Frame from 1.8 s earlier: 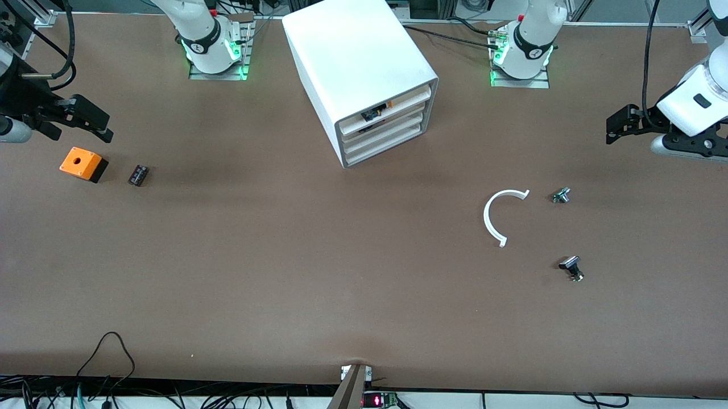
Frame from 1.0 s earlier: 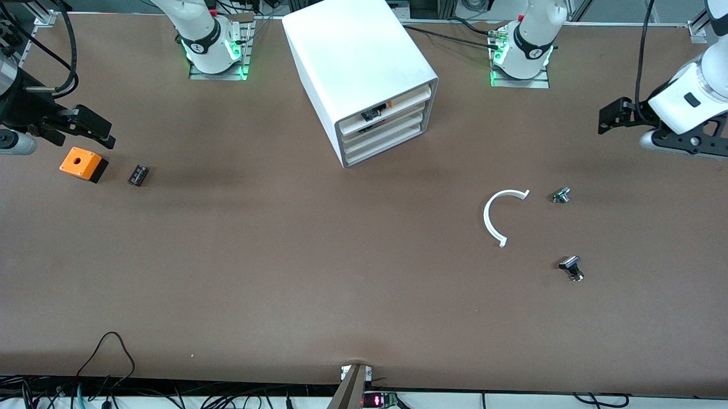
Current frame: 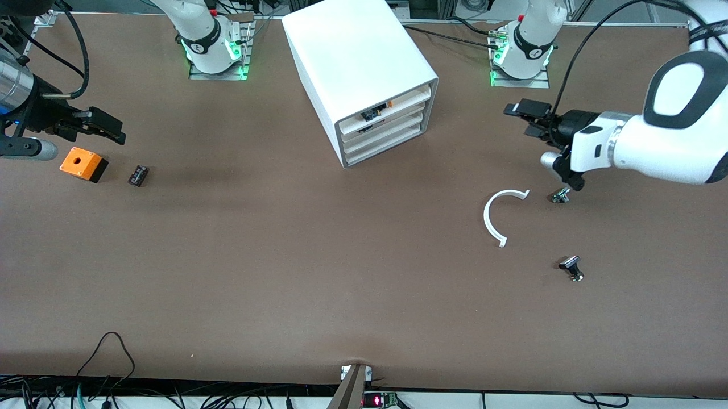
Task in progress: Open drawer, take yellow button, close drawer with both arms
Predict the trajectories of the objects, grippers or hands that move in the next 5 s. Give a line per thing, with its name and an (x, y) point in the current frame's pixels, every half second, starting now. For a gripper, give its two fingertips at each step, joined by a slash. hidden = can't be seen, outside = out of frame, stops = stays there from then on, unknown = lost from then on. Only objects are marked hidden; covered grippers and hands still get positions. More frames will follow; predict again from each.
white top drawer: (367, 68) (367, 68) (367, 68) (367, 68) (367, 68) (372, 79) (384, 102) (394, 120) stops
yellow push button with black body: (377, 111) (377, 111) (377, 111) (377, 111) (377, 111) (380, 117) (394, 139) (406, 158) stops
robot's left gripper: (507, 109)/(526, 129) (462, 112)/(471, 131) (428, 107)/(432, 126) (414, 96)/(416, 112) (407, 95)/(408, 102) (408, 102)/(408, 105) (433, 140)/(434, 142) (438, 148)/(440, 159) (473, 148)/(492, 165) (524, 154)/(560, 167) (578, 158)/(623, 168)
robot's right gripper: (77, 137)/(121, 140) (78, 138)/(122, 141) (78, 138)/(122, 141) (78, 138)/(122, 140) (79, 137)/(123, 140) (111, 142)/(154, 149) (165, 146)/(204, 162) (254, 138)/(286, 162) (325, 140)/(348, 169) (372, 150)/(392, 178) (387, 147)/(406, 173)

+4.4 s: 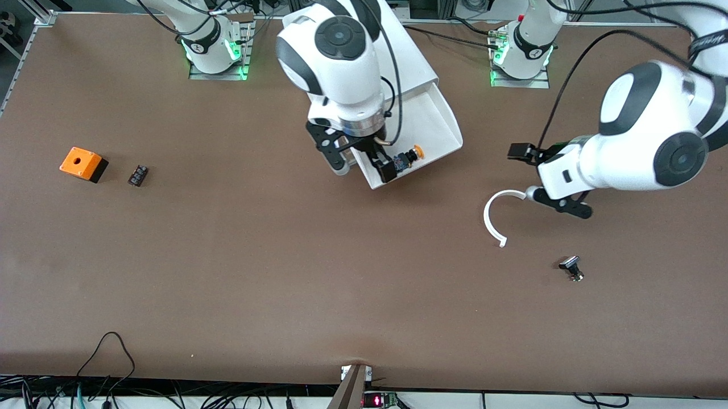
white top drawer: (394, 120) (394, 120) (394, 120) (394, 120) (394, 120) (394, 120) (394, 120) (394, 120) (393, 119) (379, 94) (372, 78)
yellow push button with black body: (406, 158) (406, 158) (406, 158) (405, 157) (401, 153) (360, 163) (278, 189) (198, 216) (172, 224) (160, 231) (159, 233)
robot's left gripper: (510, 155)/(542, 168) (572, 157)/(615, 167) (574, 163)/(619, 170) (572, 164)/(617, 170) (566, 163)/(611, 168) (545, 162)/(590, 161) (485, 192)/(523, 186) (427, 186)/(460, 179) (414, 171)/(446, 163) (399, 150)/(430, 141) (387, 132)/(418, 123)
robot's right gripper: (364, 150)/(384, 179) (385, 148)/(404, 175) (393, 146)/(411, 171) (400, 155)/(409, 167) (399, 153)/(408, 165) (367, 154)/(379, 165) (274, 182)/(292, 188) (189, 218)/(207, 219) (166, 227)/(182, 228) (155, 235)/(168, 234) (147, 241)/(169, 239)

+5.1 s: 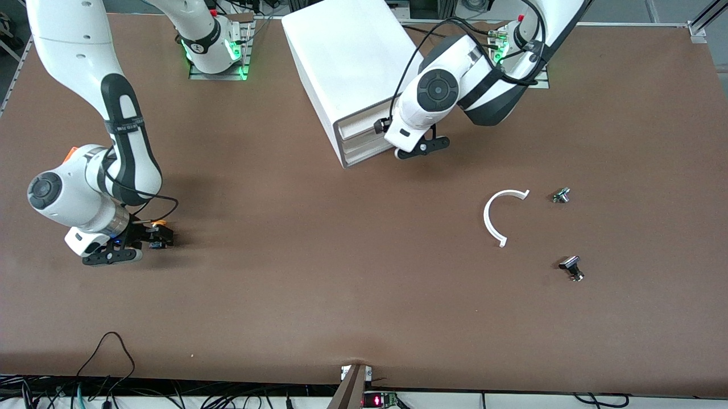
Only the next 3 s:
robot's left gripper: (384, 128)/(415, 120) (379, 121)/(410, 112) (380, 120)/(411, 111) (405, 138)/(437, 128) (488, 156)/(528, 152) (561, 161)/(603, 166) (591, 160)/(635, 166)
robot's right gripper: (141, 246)/(169, 243) (110, 255)/(147, 246) (100, 232)/(139, 224) (75, 182)/(120, 179) (46, 120)/(95, 121) (50, 119)/(98, 121) (52, 114)/(99, 117)

